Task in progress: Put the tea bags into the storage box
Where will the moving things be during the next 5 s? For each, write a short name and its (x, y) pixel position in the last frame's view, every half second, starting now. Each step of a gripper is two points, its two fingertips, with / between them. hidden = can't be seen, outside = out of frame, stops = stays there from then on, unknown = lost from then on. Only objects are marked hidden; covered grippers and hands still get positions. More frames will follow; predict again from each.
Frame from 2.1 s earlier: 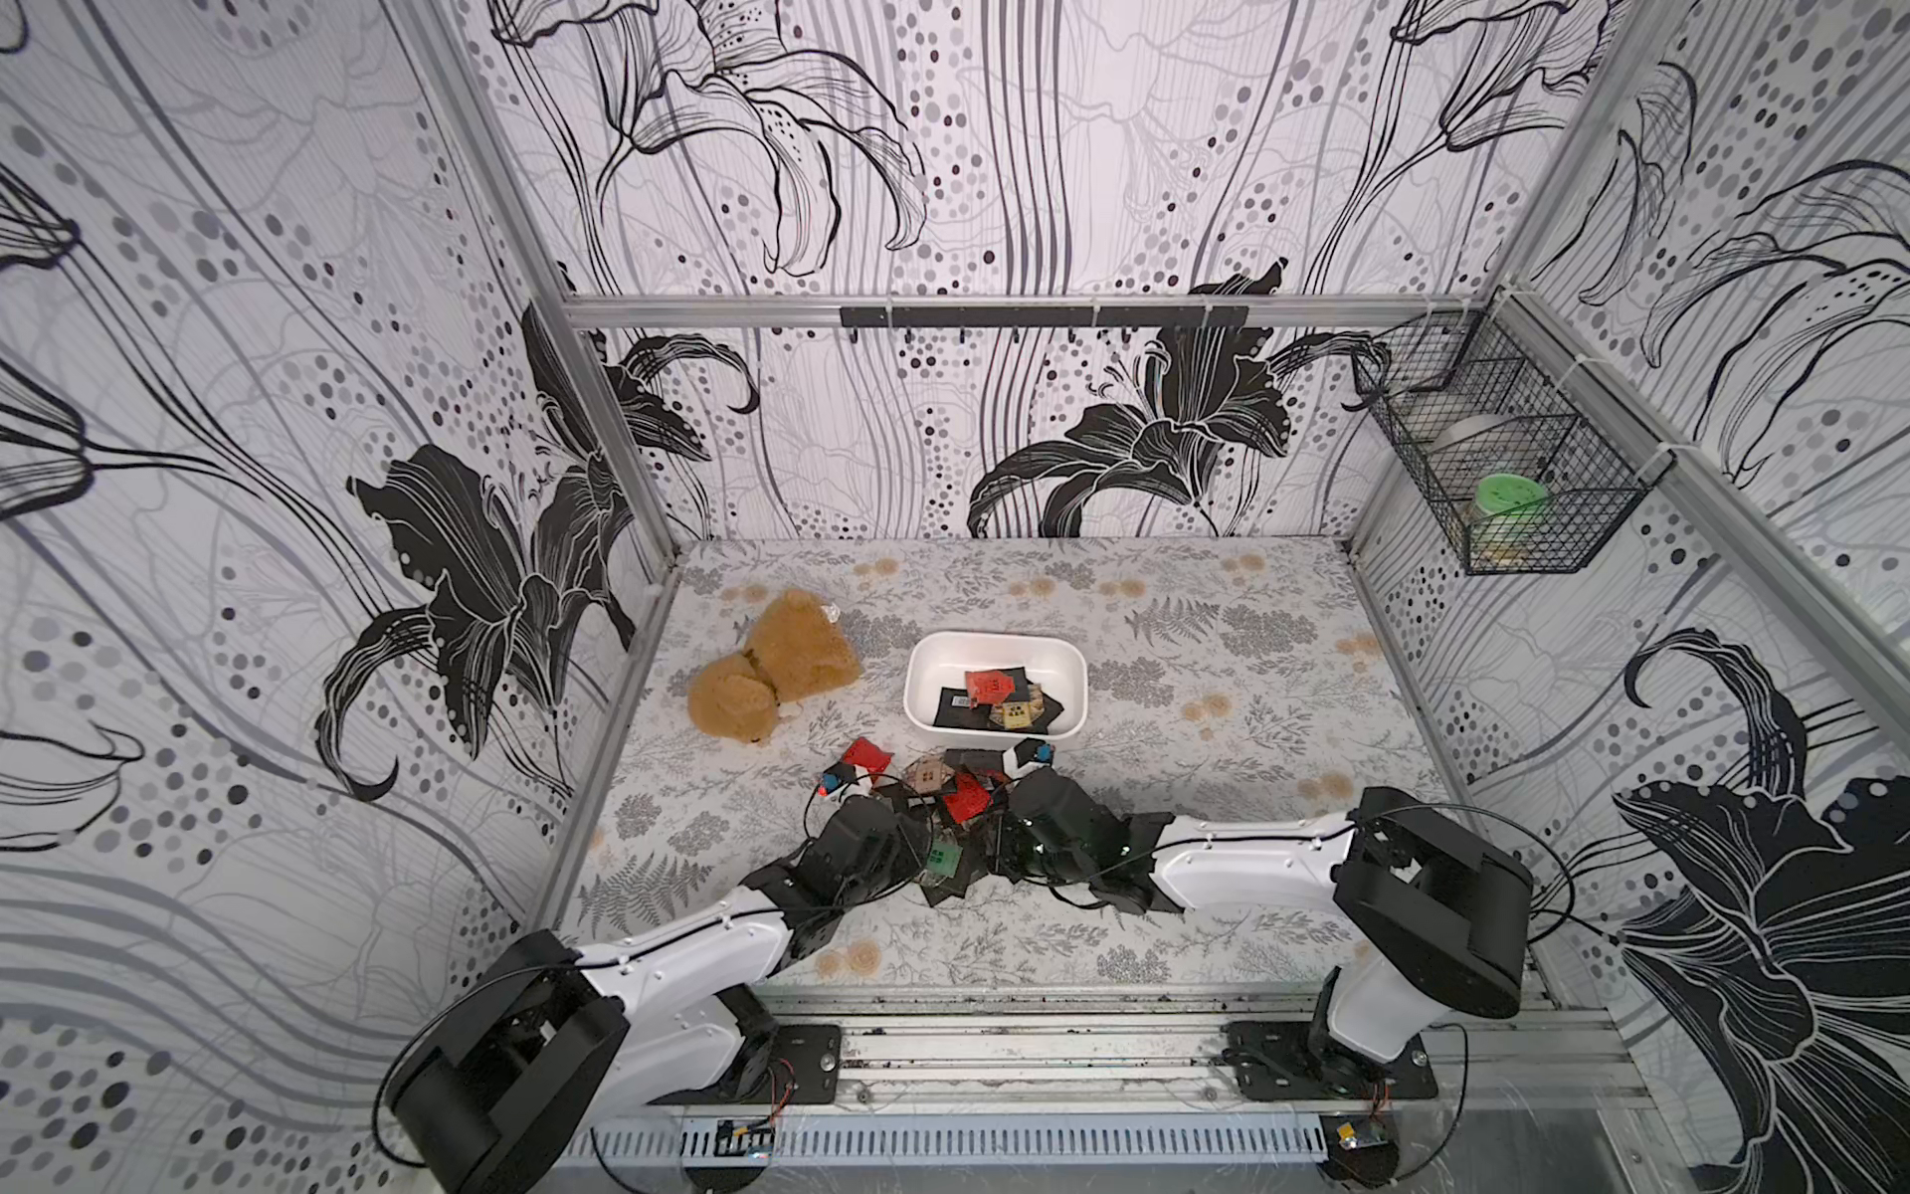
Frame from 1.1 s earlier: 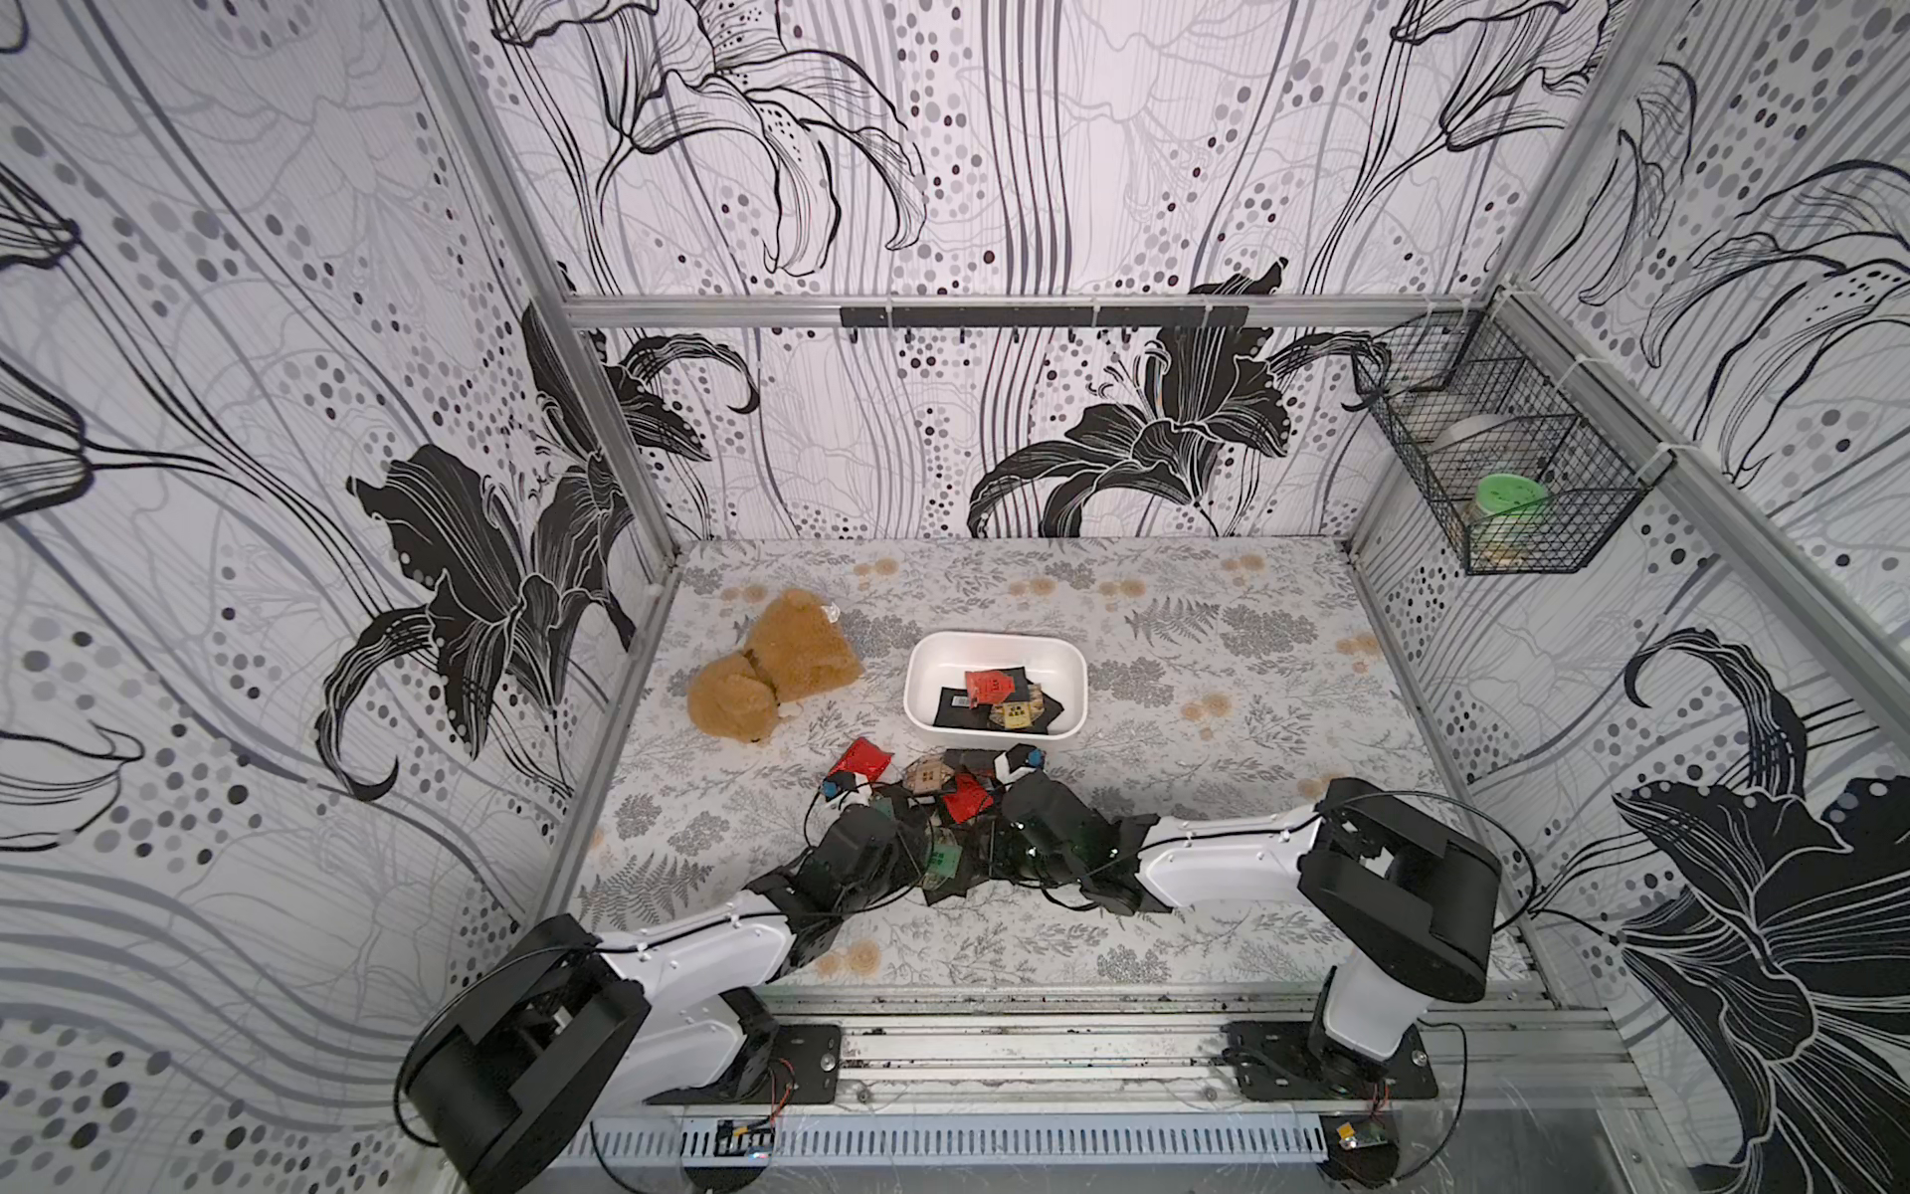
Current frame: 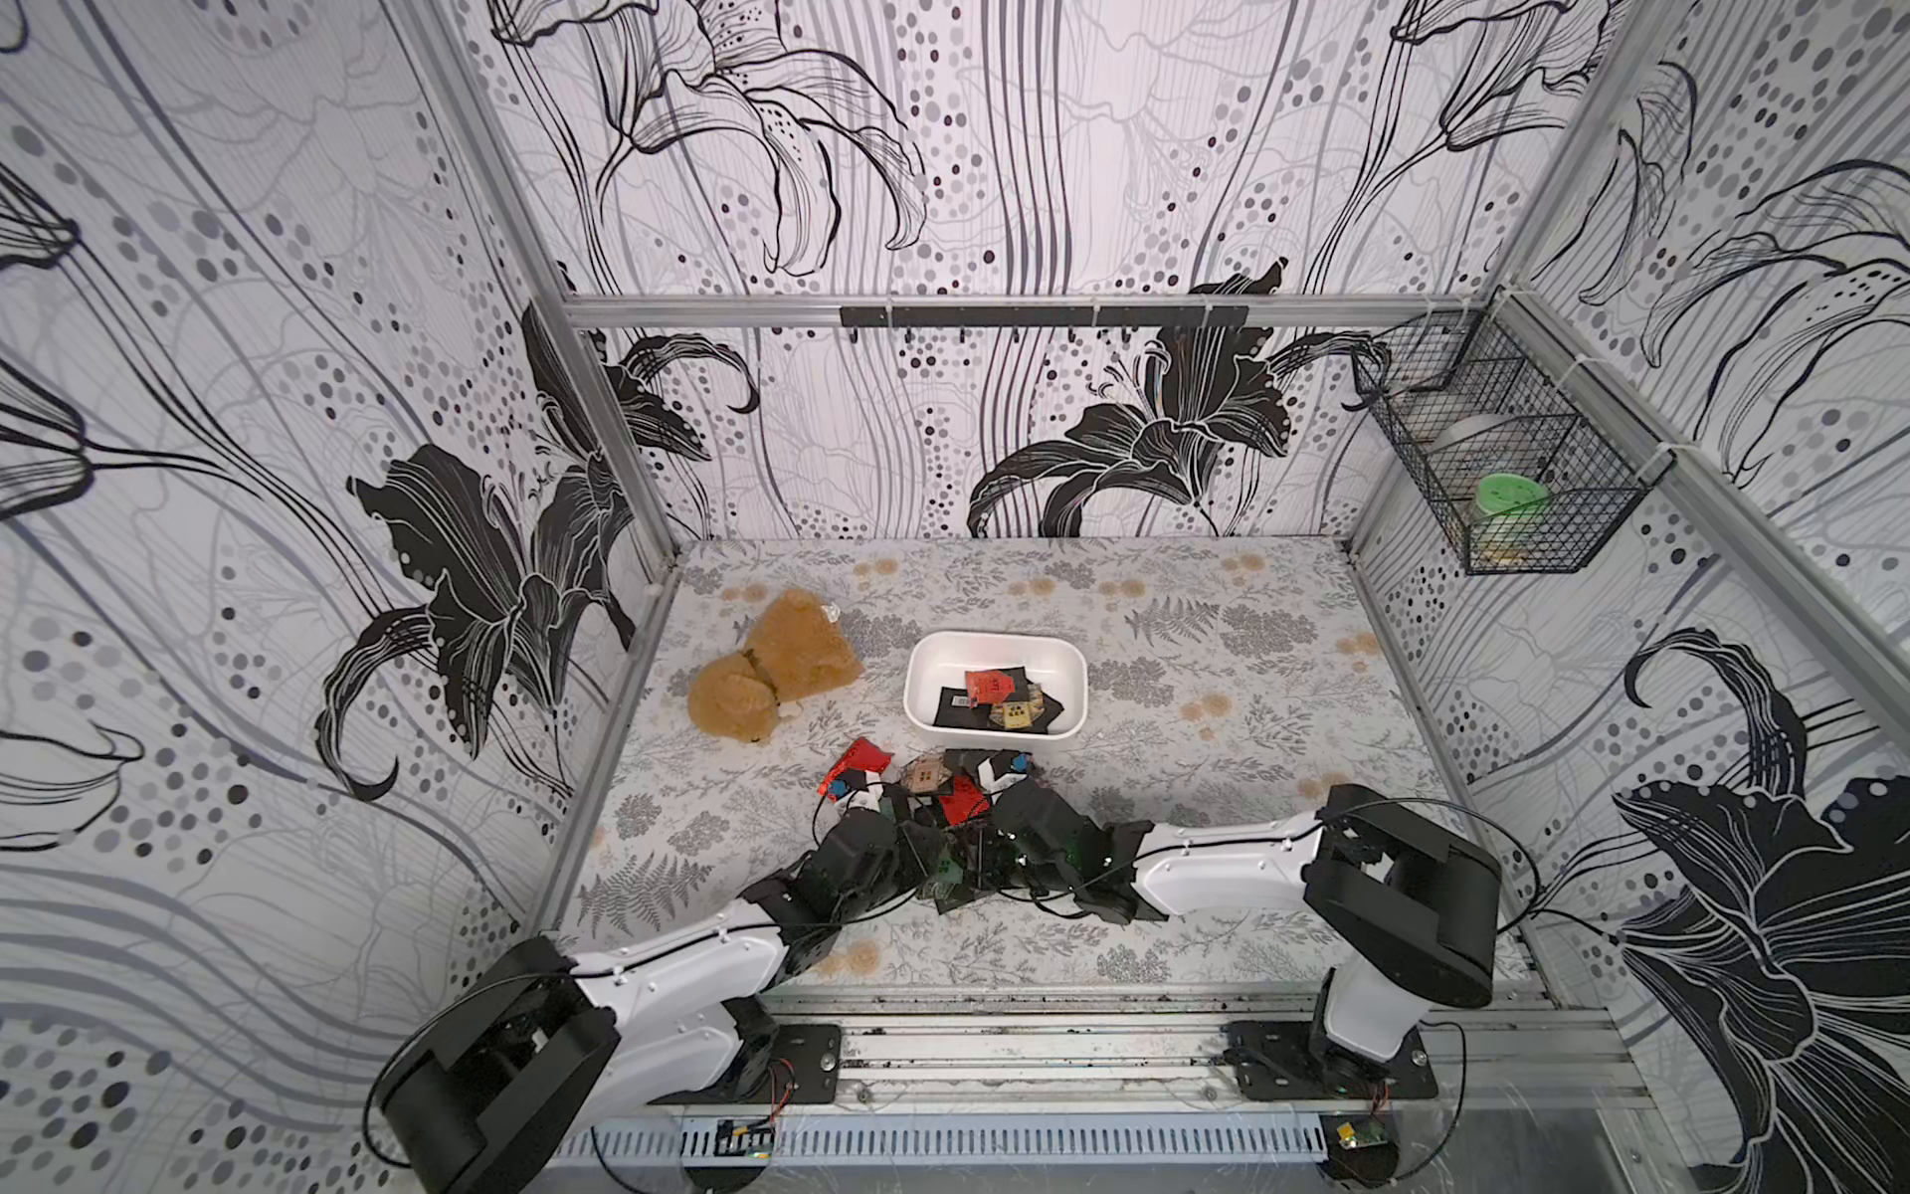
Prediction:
black tea bag with green label: (946, 869) (1018, 815) (1056, 684) (1019, 665) (1003, 657) stops
robot's left gripper: (927, 846)/(942, 839) (887, 837)/(906, 828) (880, 841)/(916, 822) (881, 843)/(917, 821) (879, 838)/(912, 814) (906, 850)/(935, 825) (932, 881)/(960, 861) (931, 880)/(959, 856) (909, 878)/(935, 852) (925, 879)/(949, 861) (950, 882)/(969, 869)
robot's right gripper: (953, 851)/(959, 851) (1025, 806)/(1027, 806) (1062, 671)/(1064, 672) (996, 648)/(1002, 648) (1055, 667)/(1084, 665) (1047, 798)/(1071, 785) (998, 862)/(1017, 844) (993, 862)/(1006, 850) stops

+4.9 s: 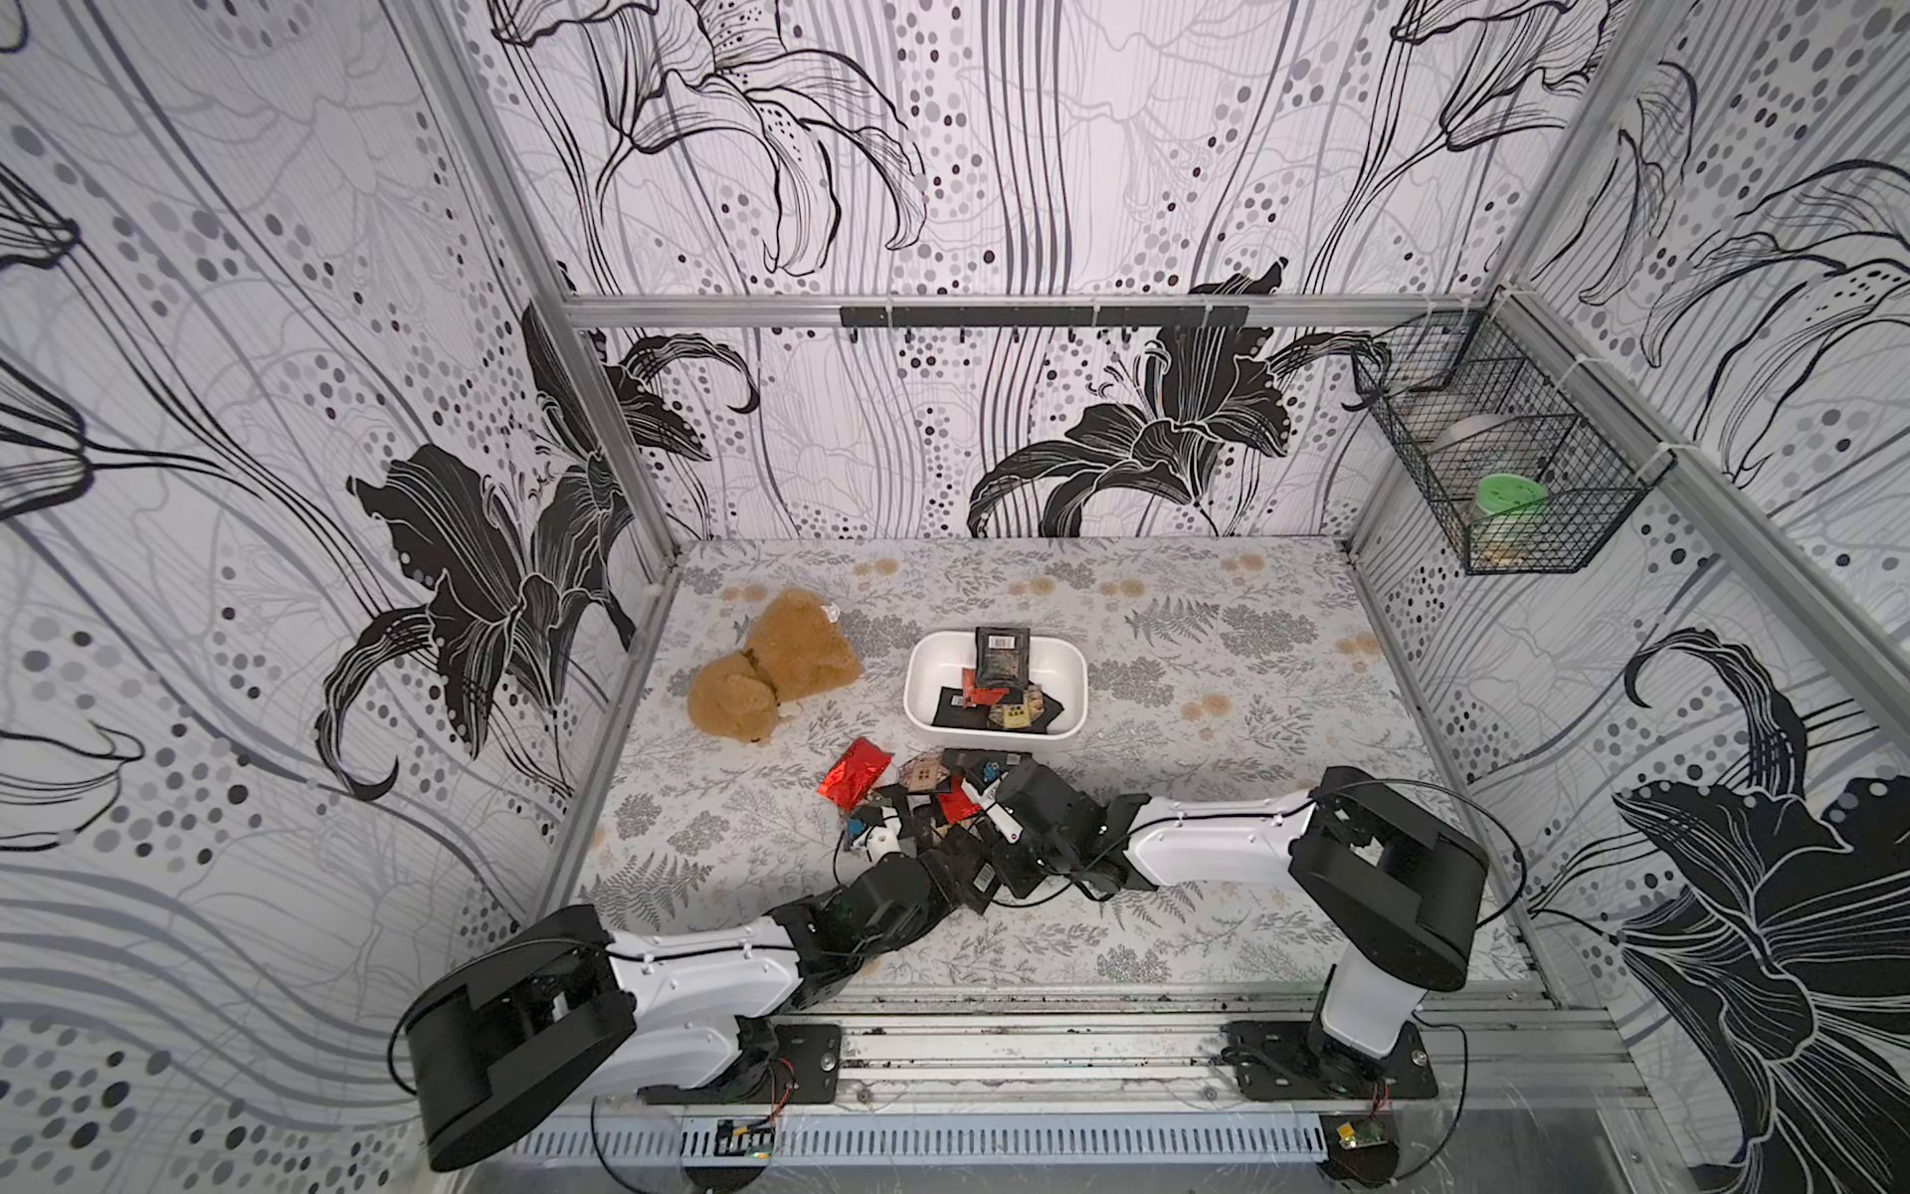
black tea bag: (964, 872) (964, 872) (955, 869) hidden hidden hidden (967, 707) stops
robot's left gripper: (949, 883)/(969, 868) (963, 871)/(972, 865) (952, 867)/(952, 867) (982, 766)/(983, 766) (996, 672)/(996, 672) (945, 659)/(988, 641) (928, 723)/(968, 707) (1002, 840)/(1023, 835) (1004, 855)/(1023, 848) stops
robot's right gripper: (991, 854)/(996, 850) (988, 861)/(993, 856) (1028, 834)/(1035, 828) (1107, 785)/(1132, 780) (1095, 790)/(1141, 784) (1072, 807)/(1101, 798) (1054, 828)/(1072, 819) (1043, 861)/(1062, 850) (1042, 859)/(1064, 848) (1037, 863)/(1056, 854) (1034, 869)/(1047, 862)

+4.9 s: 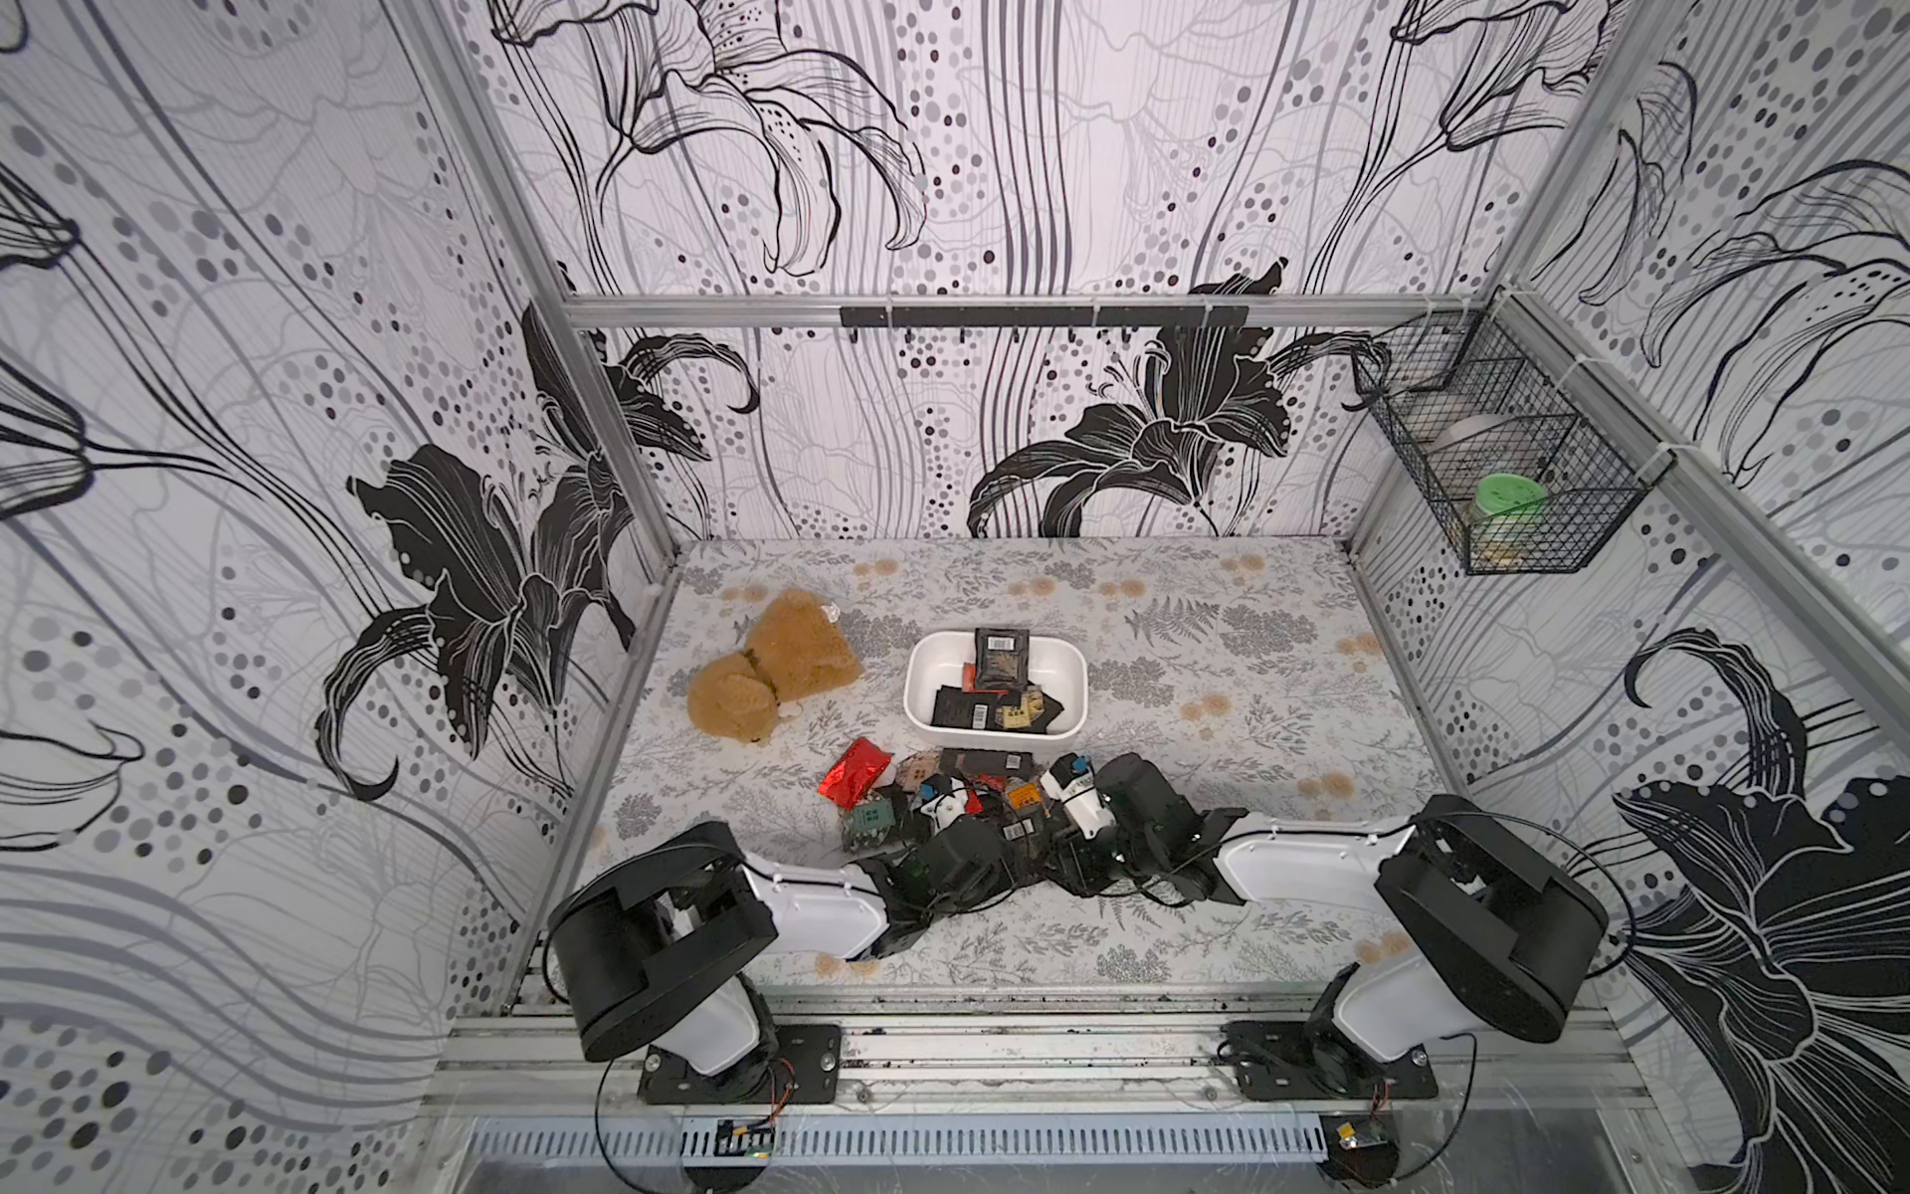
black tea bag: (1027, 845) (1036, 828) (1045, 812) (1056, 672) (1021, 681) (1021, 696) stops
robot's left gripper: (1004, 858)/(1017, 852) (1004, 860)/(1017, 854) (953, 823)/(991, 809) (872, 862)/(919, 837) (865, 868)/(913, 841) (871, 853)/(921, 825) (904, 846)/(949, 821) (948, 836)/(992, 815) stops
robot's right gripper: (1035, 868)/(1050, 860) (1035, 870)/(1036, 870) (1058, 839)/(1059, 838) (1059, 698)/(1060, 698) (1020, 673)/(1022, 673) (1046, 690)/(1065, 688) (1096, 747)/(1120, 740) (1079, 804)/(1101, 798) (1058, 824)/(1077, 821) (1042, 818)/(1059, 815) (1045, 817)/(1050, 816)

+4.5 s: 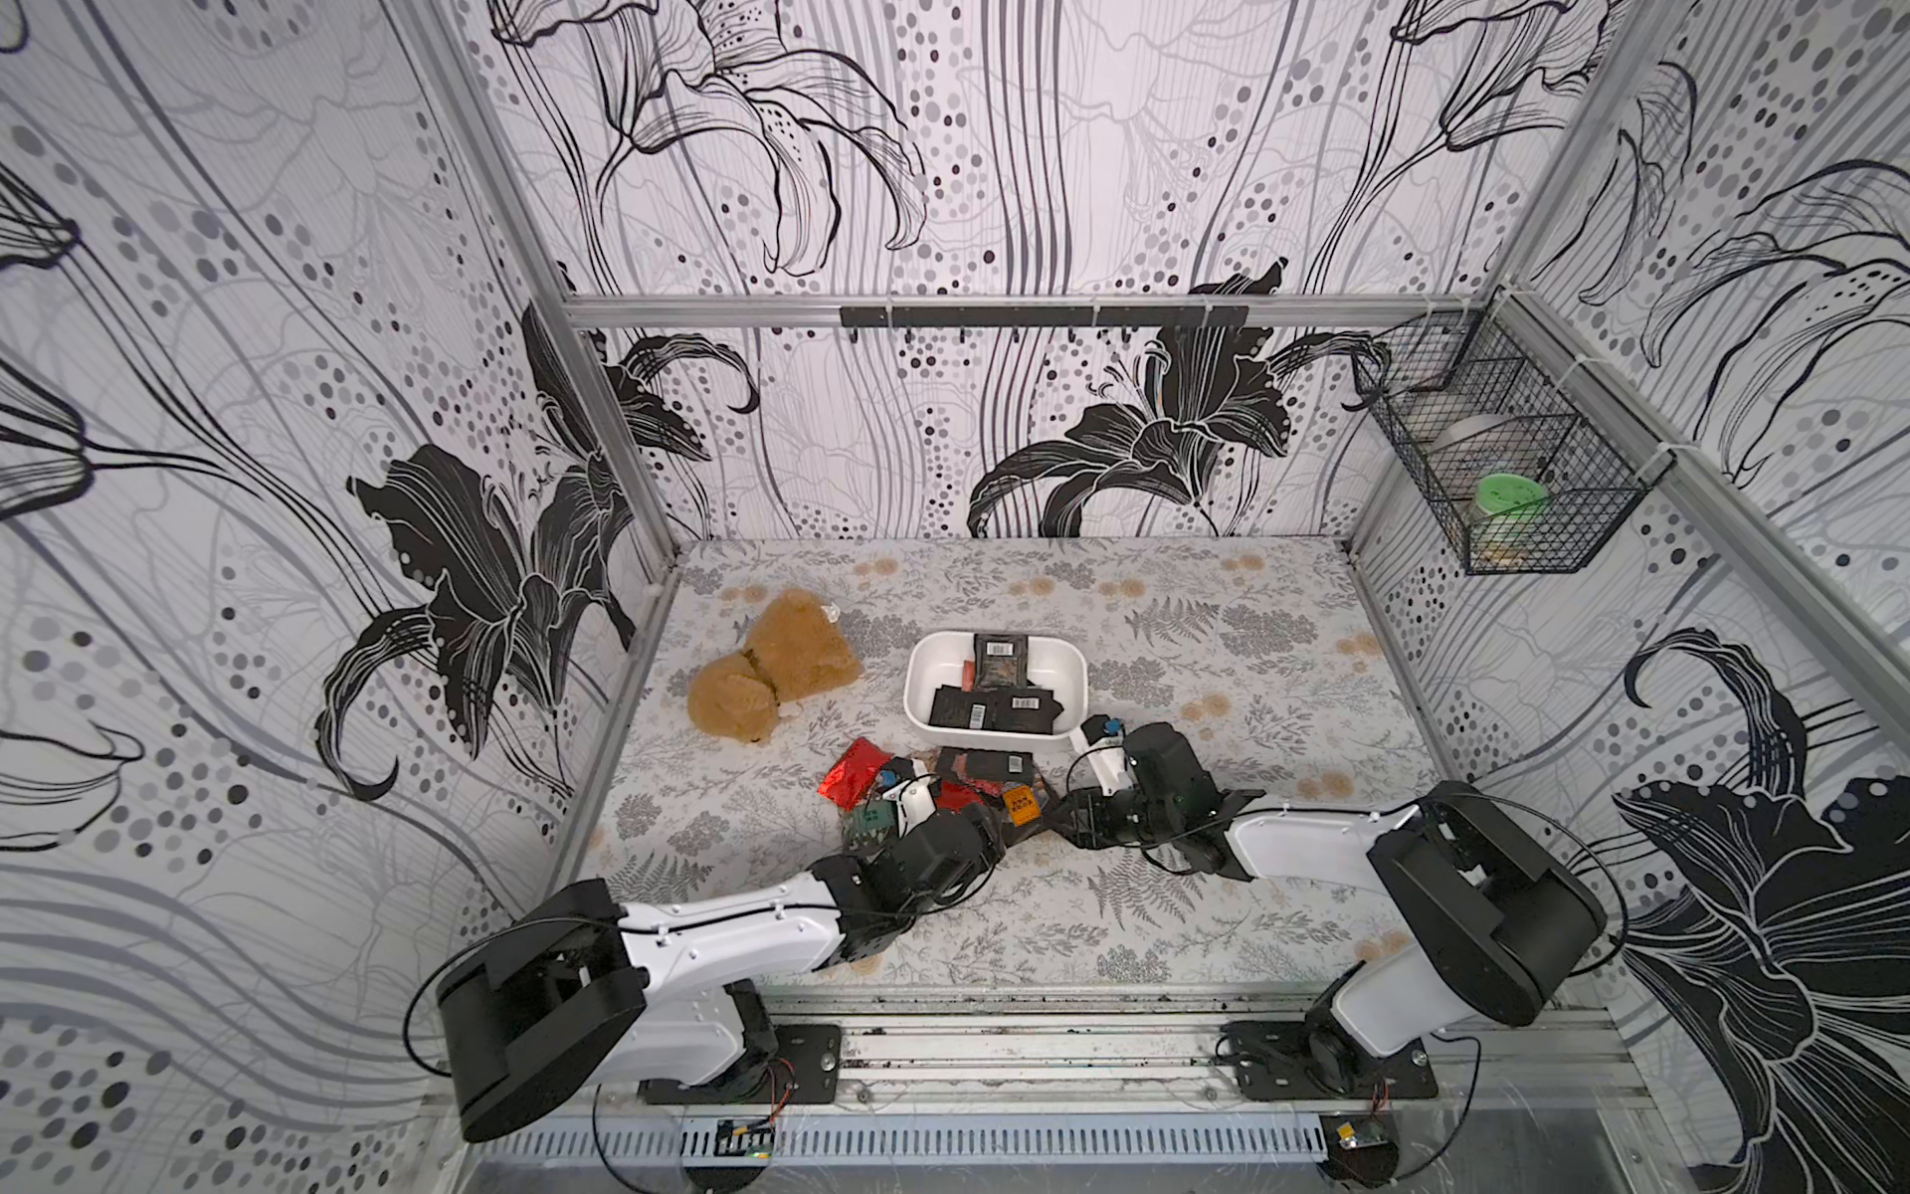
black tea bag with orange label: (1024, 809) (1036, 819) (1049, 828) (1059, 836) (1059, 839) (1059, 842) (1056, 841) (1054, 832) (1045, 710) (986, 646) (987, 654)
robot's left gripper: (953, 838)/(997, 818) (952, 835)/(995, 814) (971, 827)/(998, 815) (1027, 834)/(1035, 832) (1041, 845)/(1045, 844) (1036, 850)/(1038, 850) (1038, 852)/(1039, 852) (1029, 829)/(1040, 826) (925, 844)/(966, 825) (881, 868)/(939, 837) (853, 873)/(913, 839)
robot's right gripper: (1042, 818)/(1059, 815) (1045, 817)/(1050, 816) (1065, 832)/(1066, 832) (1091, 849)/(1094, 850) (1081, 840)/(1098, 844) (1070, 840)/(1093, 844) (1052, 847)/(1065, 848) (1067, 840)/(1068, 839) (1060, 717)/(1061, 717) (999, 640)/(1000, 640) (1002, 642)/(1013, 640)

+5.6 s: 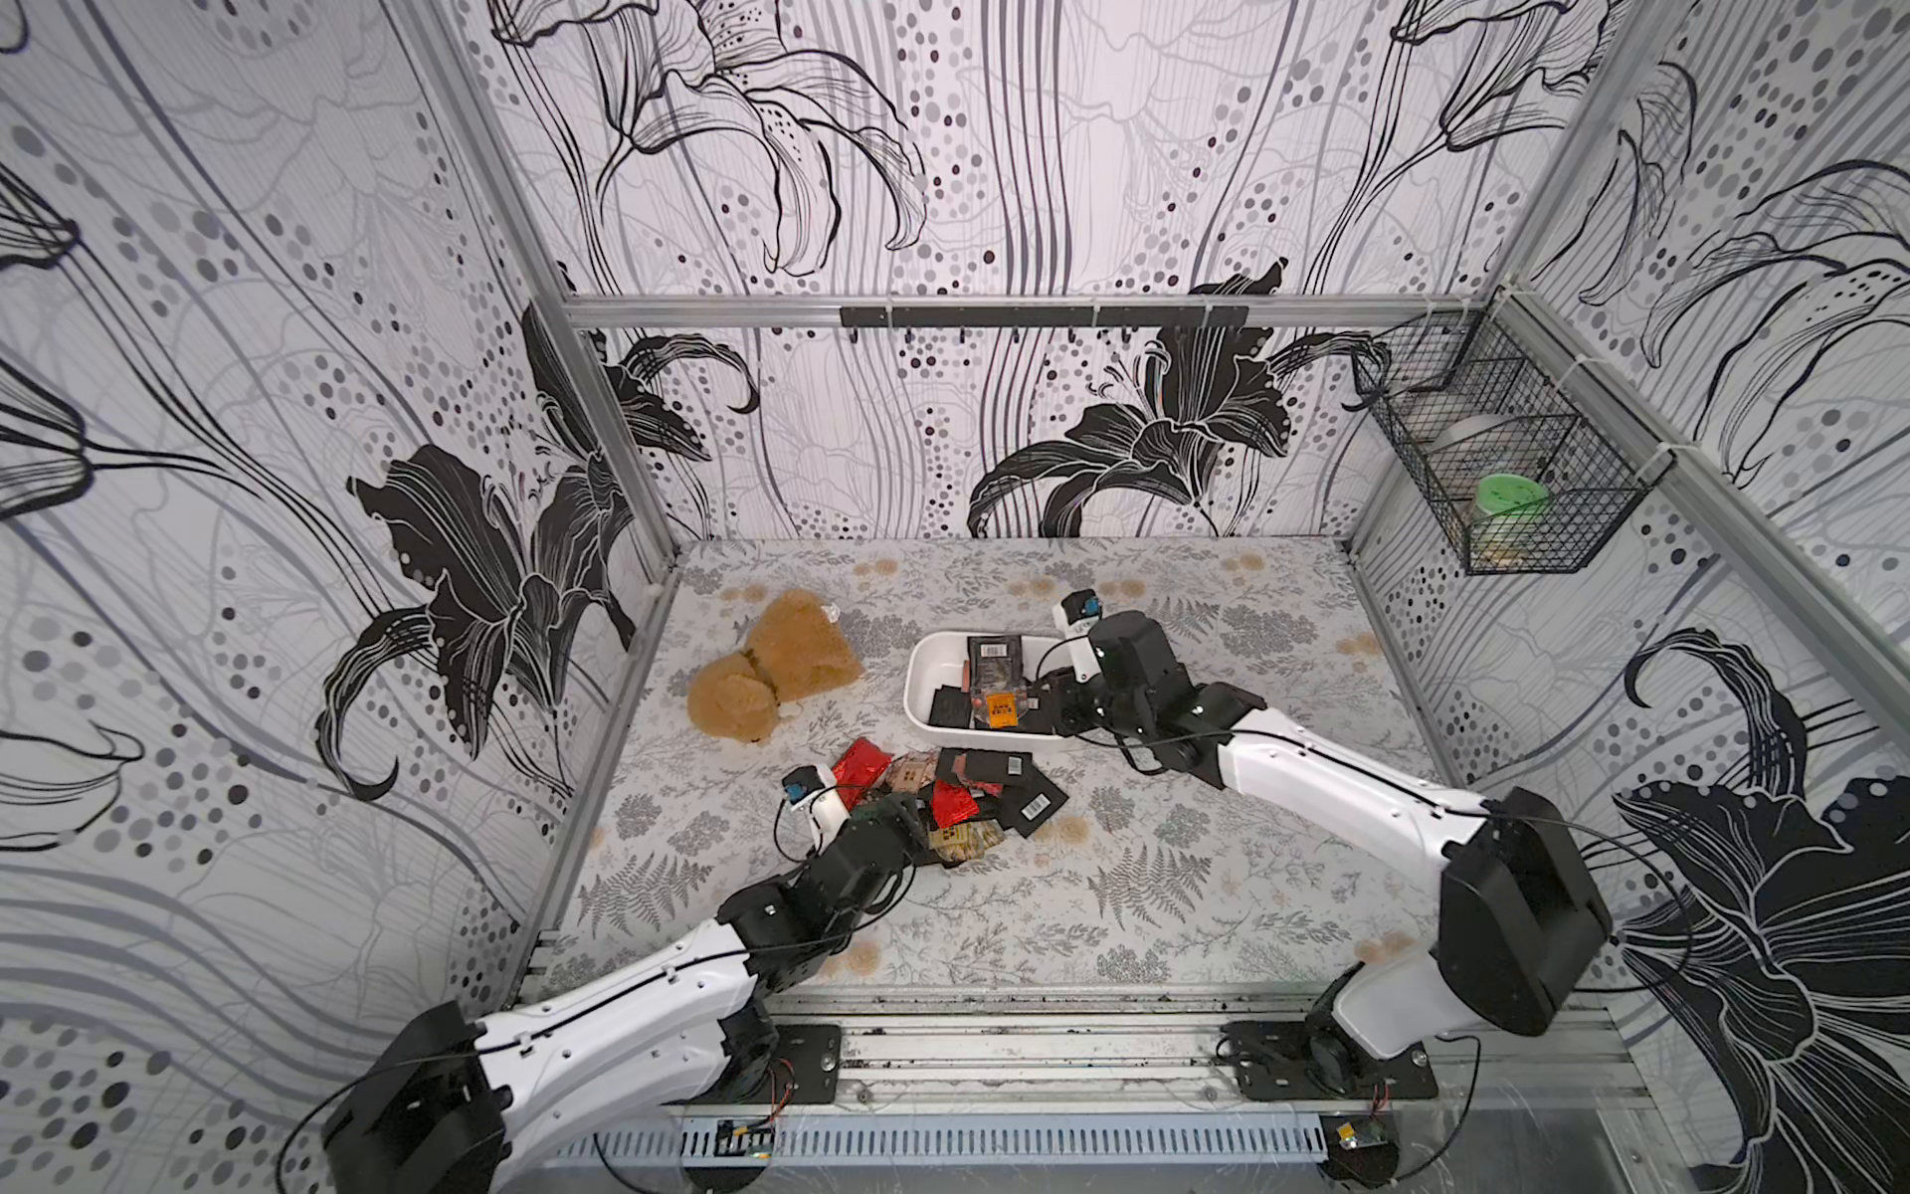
tea bag with beige label: (910, 773) (910, 773) (910, 773) (910, 773) (910, 773) (906, 769) (892, 733) (951, 673) (1021, 666) (1027, 701) (1027, 701)
robot's left gripper: (864, 828)/(911, 800) (877, 817)/(904, 792) (887, 817)/(907, 789) (899, 802)/(914, 779) (907, 793)/(915, 780) (909, 777)/(910, 776) (888, 774)/(888, 774) (940, 683)/(941, 683) (1004, 658)/(1011, 656) (921, 658)/(970, 636) (807, 723)/(859, 685)
robot's right gripper: (1035, 687)/(1056, 681) (1022, 762)/(1037, 753) (1023, 763)/(1038, 754) (1022, 760)/(1038, 751) (1022, 760)/(1038, 751) (1022, 759)/(1038, 751) (1035, 755)/(1050, 748) (1070, 743)/(1088, 738) stops

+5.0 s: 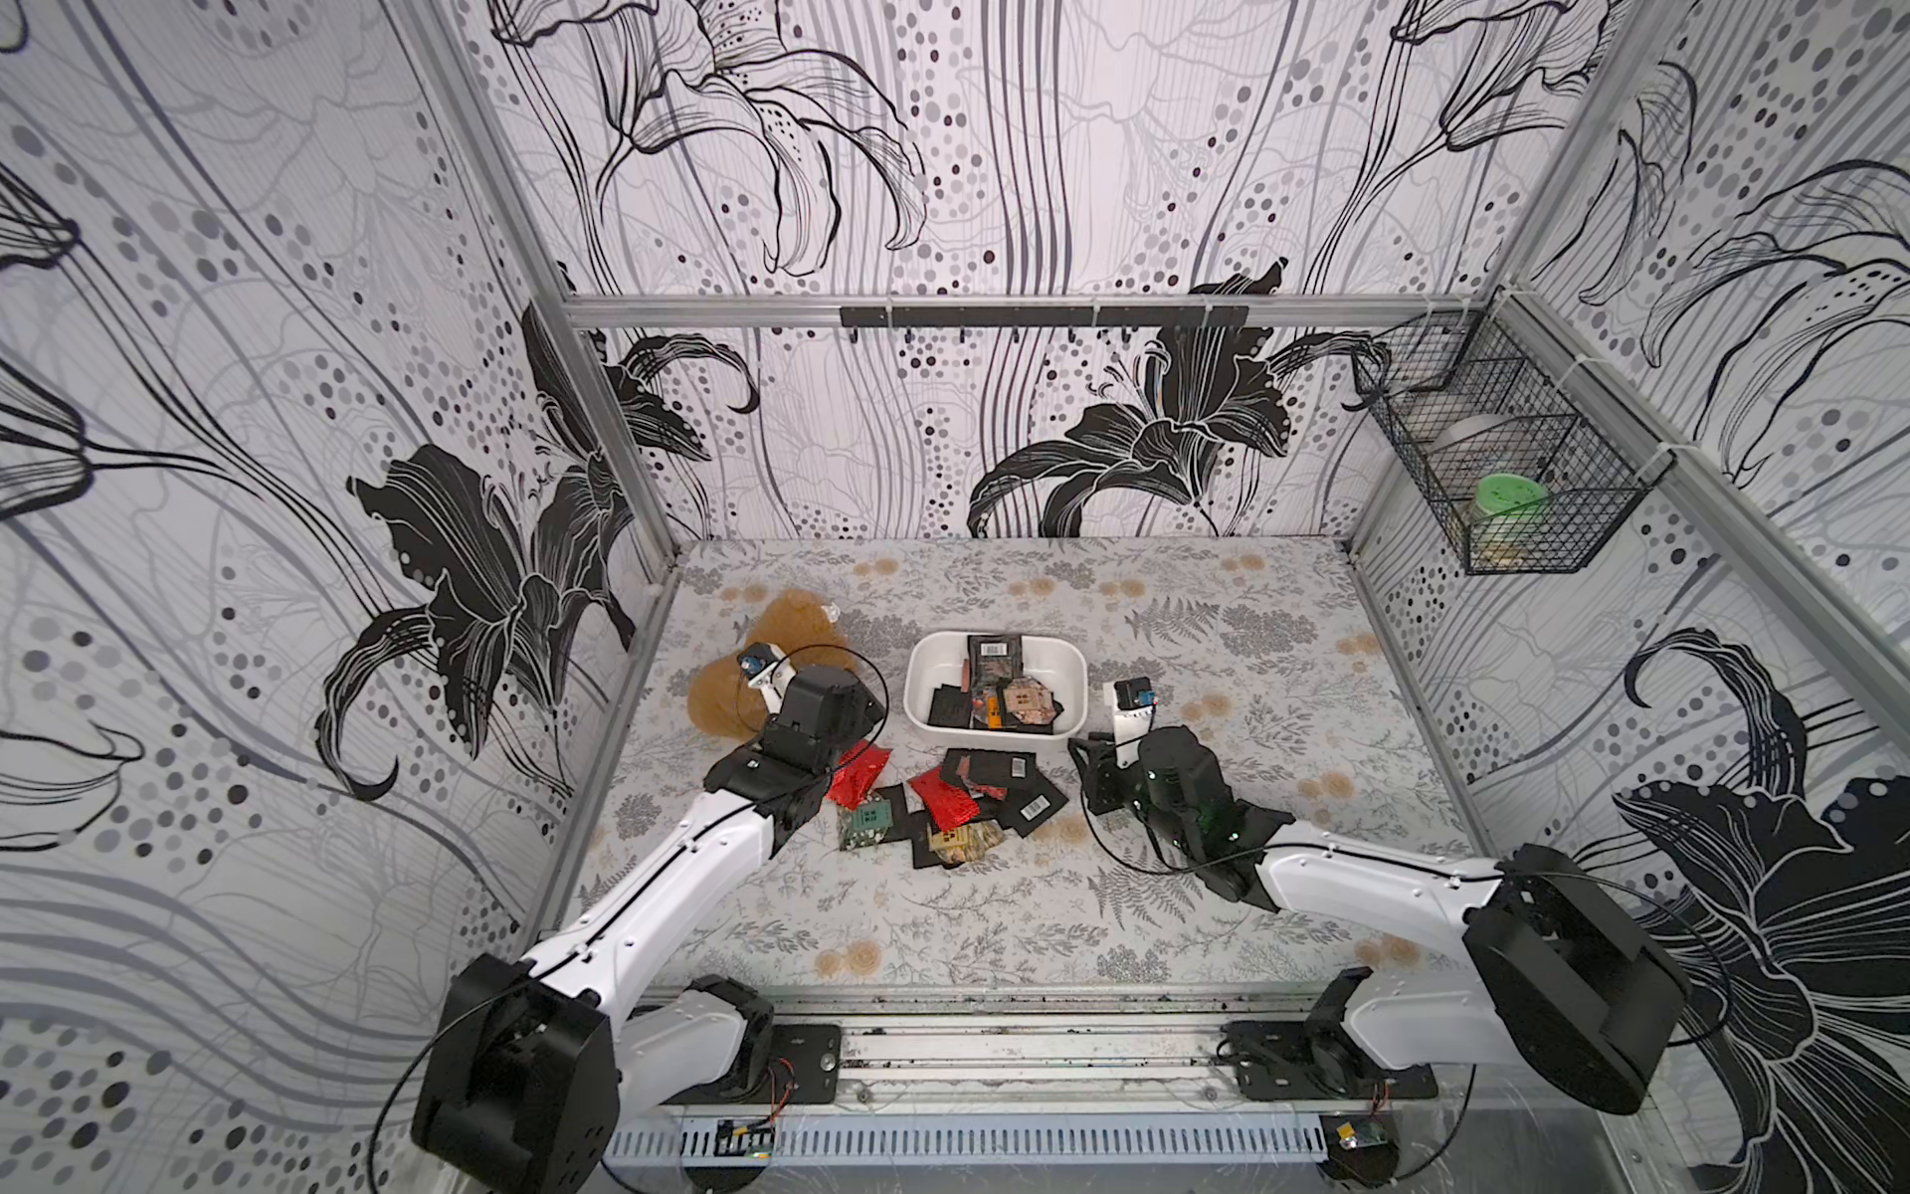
red tea bag: (856, 770) (859, 774) (859, 779) (859, 782) (862, 784) (860, 780) (883, 712) (997, 681) (1024, 697) stops
robot's left gripper: (807, 723)/(859, 685) (809, 753)/(877, 727) (816, 759)/(885, 741) (824, 774)/(882, 760) (834, 773)/(867, 763) (835, 771)/(858, 763) (840, 707)/(862, 697) (996, 642)/(1016, 637) (952, 658)/(1008, 644) (965, 746)/(1004, 730) (1004, 799)/(1035, 784)
robot's right gripper: (1069, 744)/(1089, 739) (1064, 753)/(1084, 747) (1060, 756)/(1080, 750) (1055, 758)/(1075, 751) (1055, 758)/(1075, 751) (1056, 758)/(1076, 751) (1060, 754)/(1081, 748) (1066, 743)/(1087, 737) (1067, 741)/(1088, 735) (1080, 739)/(1101, 735) (1067, 792)/(1084, 791)

